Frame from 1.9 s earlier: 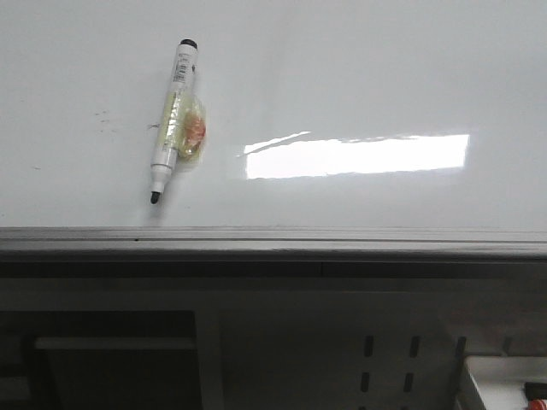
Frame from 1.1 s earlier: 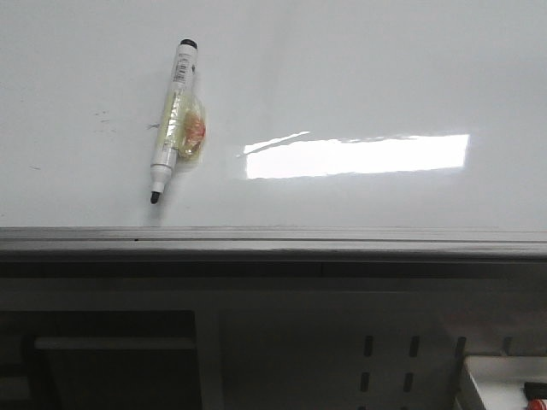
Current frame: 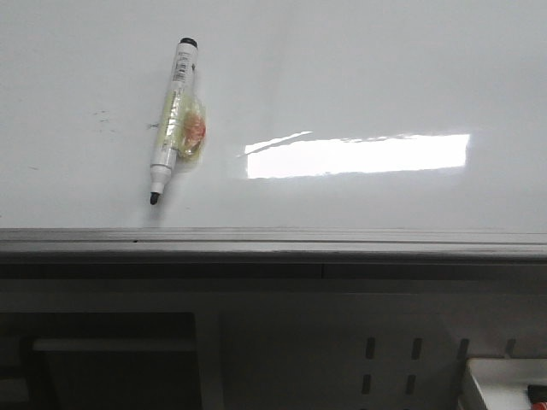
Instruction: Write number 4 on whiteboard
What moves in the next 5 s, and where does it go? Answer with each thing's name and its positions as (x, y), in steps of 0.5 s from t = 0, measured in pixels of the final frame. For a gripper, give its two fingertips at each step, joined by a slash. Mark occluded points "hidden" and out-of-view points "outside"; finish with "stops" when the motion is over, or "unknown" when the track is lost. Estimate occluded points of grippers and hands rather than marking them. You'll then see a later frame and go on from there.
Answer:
white marker with taped red magnet: (177, 121) (177, 121) (177, 121) (177, 121) (177, 121) (165, 111) (250, 58) (368, 52) (379, 10) (377, 0) (375, 1)
robot's left gripper: outside outside (48, 51)/(83, 37) (162, 108)/(204, 101) (177, 149)/(218, 144) (185, 138)/(201, 136) (262, 83)/(272, 89) (399, 34)/(400, 54) outside outside outside
robot's right gripper: outside outside outside outside outside outside outside outside outside outside (391, 29)/(428, 16)

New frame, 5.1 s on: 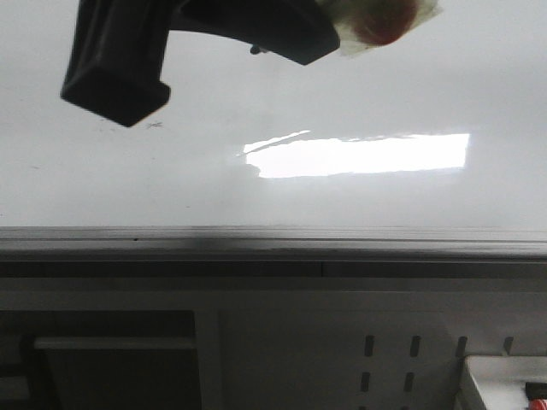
white marker with taped red magnet: (374, 2) (381, 17) (391, 40) (412, 90) (394, 99) (368, 99) (354, 112) (340, 125) (360, 118) (403, 100) (446, 83)
robot's left gripper: outside outside outside/(411, 22) outside outside outside stops
robot's right gripper: (394, 22)/(426, 12) (402, 13)/(414, 9) (408, 134)/(419, 124) (433, 124)/(442, 114) (431, 139)/(444, 129) (365, 124)/(379, 116) (382, 127)/(396, 120) (338, 177)/(352, 168) (353, 184)/(366, 176) (442, 161)/(456, 155) (470, 124)/(483, 119)

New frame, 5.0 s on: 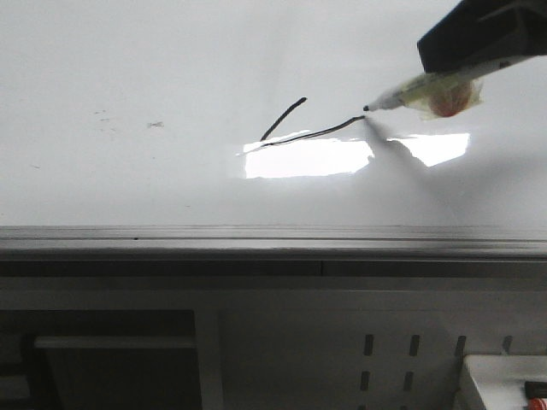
white marker with taped red magnet: (446, 83) (418, 82) (391, 80) (382, 127) (373, 173) (392, 104) (302, 15) (268, 0) (269, 0) (273, 0) (256, 0)
robot's right gripper: (470, 124)/(483, 119) (413, 108)/(427, 103) (406, 114)/(419, 109) (396, 129)/(409, 124) (376, 248)/(389, 240) (400, 160)/(414, 154) outside outside outside outside outside

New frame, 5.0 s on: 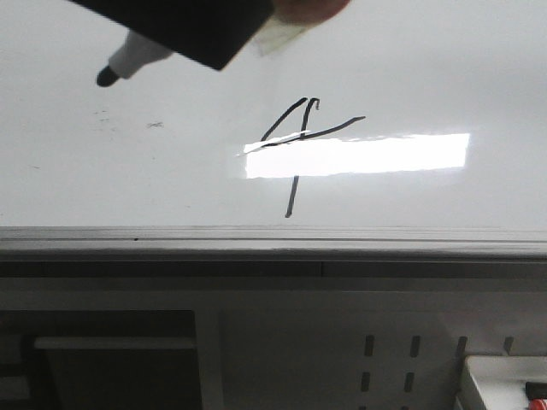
white marker with taped red magnet: (256, 0) (239, 30) (234, 65) (206, 75) (209, 83) (215, 91) (210, 94) (208, 98) (208, 105) stops
robot's left gripper: outside (254, 23)/(266, 26) (300, 104)/(315, 101) (248, 103)/(261, 99) (258, 115)/(271, 111) (263, 125)/(276, 121) (250, 141)/(263, 138) (246, 145)/(261, 141) (238, 149)/(268, 141) (229, 152)/(282, 136) (195, 89)/(252, 67)

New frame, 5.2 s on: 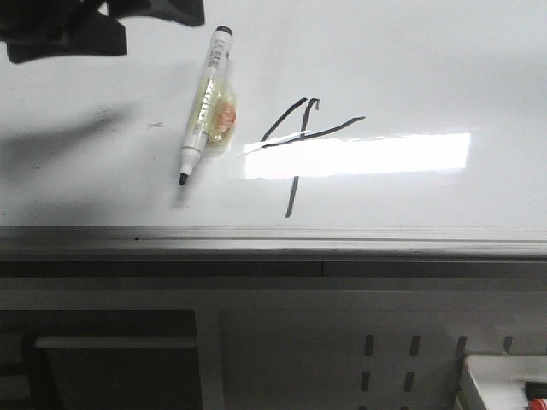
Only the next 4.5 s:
robot's left gripper: (171, 4)/outside outside outside stops

